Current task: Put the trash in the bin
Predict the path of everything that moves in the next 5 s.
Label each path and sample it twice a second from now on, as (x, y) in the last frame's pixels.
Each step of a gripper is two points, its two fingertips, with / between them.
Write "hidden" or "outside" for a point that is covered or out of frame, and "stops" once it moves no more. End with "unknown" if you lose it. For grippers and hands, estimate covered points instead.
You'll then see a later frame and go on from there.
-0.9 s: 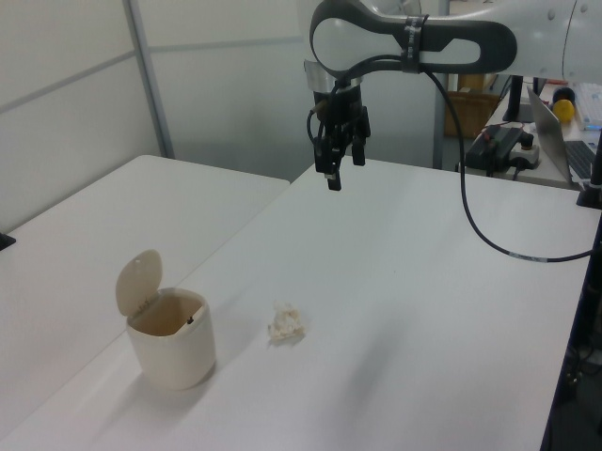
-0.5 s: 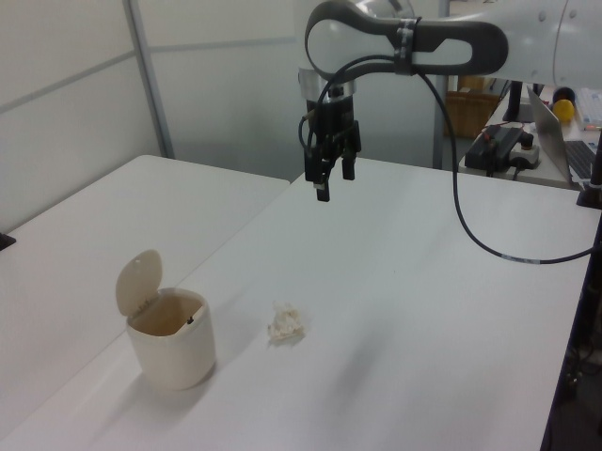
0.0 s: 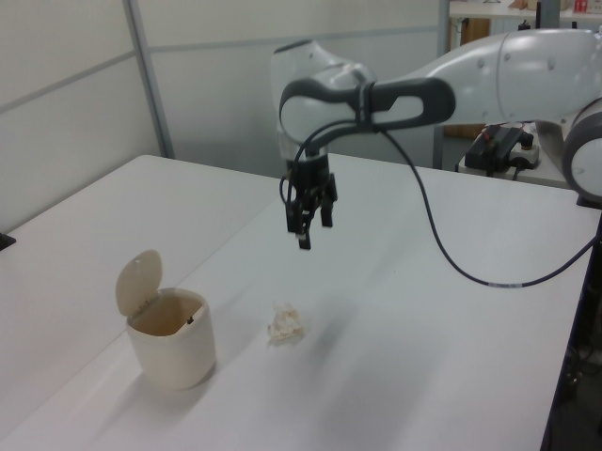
crumpled white tissue: (286, 324) (286, 324) (286, 321) (277, 297) (223, 271) (169, 276) (177, 321) (183, 336) stops
gripper: (327, 230)/(306, 250) (299, 295)/(283, 317) (291, 304)/(284, 313) (280, 283)/(279, 284) (248, 250)/(247, 251) (171, 255)/(171, 255) (172, 258)/(159, 272) (251, 223)/(228, 248) (325, 186)/(304, 210) (335, 184)/(315, 208) (342, 182)/(321, 205)

